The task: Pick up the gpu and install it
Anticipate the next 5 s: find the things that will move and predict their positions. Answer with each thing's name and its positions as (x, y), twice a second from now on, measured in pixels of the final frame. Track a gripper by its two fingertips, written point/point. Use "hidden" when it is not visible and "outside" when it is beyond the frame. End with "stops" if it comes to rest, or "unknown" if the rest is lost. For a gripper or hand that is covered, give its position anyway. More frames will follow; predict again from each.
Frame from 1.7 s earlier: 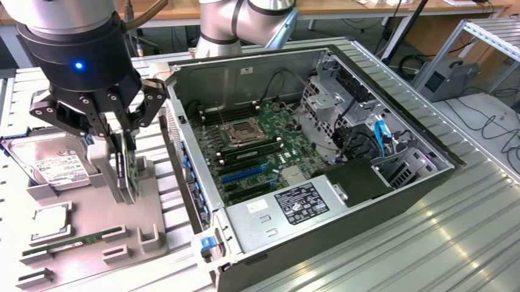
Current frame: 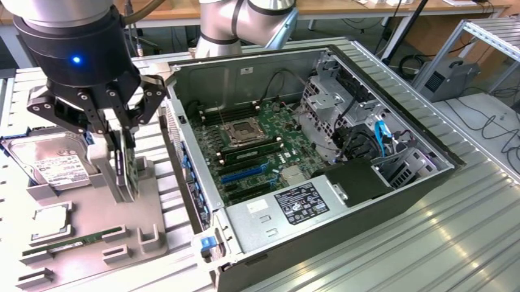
graphics card: (126, 161) (125, 158) (125, 156) (124, 154) (123, 150) (122, 147) (121, 143) (120, 141) stops
black two-finger gripper: (111, 150)/(131, 147) (110, 147)/(130, 144) (109, 144)/(130, 141) (108, 141)/(129, 138) (107, 138)/(127, 134) (105, 134)/(126, 131) (104, 130)/(125, 127) (103, 128)/(124, 125) stops

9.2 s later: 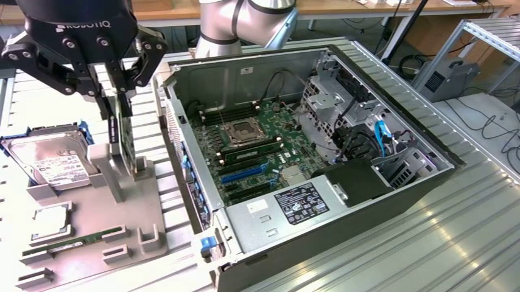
graphics card: (123, 133) (125, 133) (127, 132) (128, 132) (130, 131) (133, 131) (135, 131) (137, 130) (139, 130) stops
black two-finger gripper: (106, 119)/(128, 116) (108, 119)/(129, 116) (110, 118)/(131, 115) (112, 118)/(133, 115) (114, 118)/(135, 114) (117, 117)/(138, 114) (119, 117)/(140, 114) (121, 116)/(142, 113) (123, 116)/(145, 113) stops

